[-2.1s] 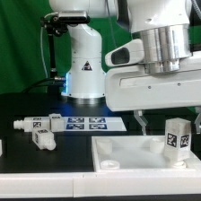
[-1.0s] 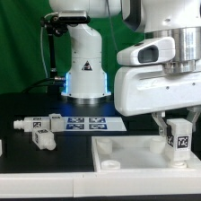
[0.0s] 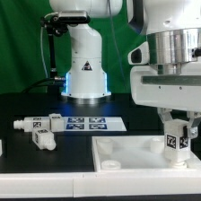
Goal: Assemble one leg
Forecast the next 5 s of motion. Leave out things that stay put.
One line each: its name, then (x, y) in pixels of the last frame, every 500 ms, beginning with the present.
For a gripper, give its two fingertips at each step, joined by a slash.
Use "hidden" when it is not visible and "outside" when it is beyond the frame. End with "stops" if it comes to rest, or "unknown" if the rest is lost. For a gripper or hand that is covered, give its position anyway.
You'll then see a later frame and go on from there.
gripper: (174, 133)/(188, 136) (159, 133)/(199, 133) (160, 134)/(197, 129) (171, 133)/(193, 130) (171, 132)/(189, 132) (179, 129)/(190, 133) (167, 131)/(196, 135) (159, 134)/(199, 134) (165, 136)/outside (172, 135)/(190, 136) (172, 136)/(183, 139)

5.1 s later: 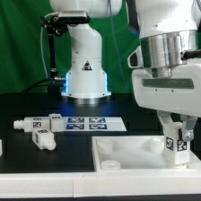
gripper: (173, 136)/(184, 139) (156, 138)/(193, 138) (156, 137)/(195, 134) (164, 139)/(187, 136) (169, 136)/(186, 137) (171, 136)/(183, 139) (159, 137)/(193, 139) (155, 139)/(195, 139) (166, 139)/(197, 137) (171, 139)/(189, 139) (177, 137)/(188, 141)

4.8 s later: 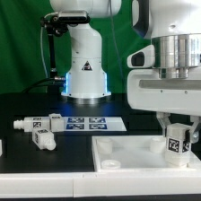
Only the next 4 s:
white tagged table leg: (178, 145) (178, 146) (178, 146) (178, 146) (178, 146) (177, 146) (178, 146) (177, 147) (174, 147)
white square tabletop: (145, 154) (145, 154) (145, 154) (145, 154) (145, 154) (145, 154) (145, 154) (144, 154) (140, 153)
gripper: (174, 138)/(188, 140) (178, 137)/(187, 141) (165, 139)/(199, 142) (157, 142)/(197, 140) (165, 141)/(188, 139) (168, 140)/(186, 141) (171, 137)/(181, 142) (173, 137)/(178, 142) (174, 137)/(172, 142)

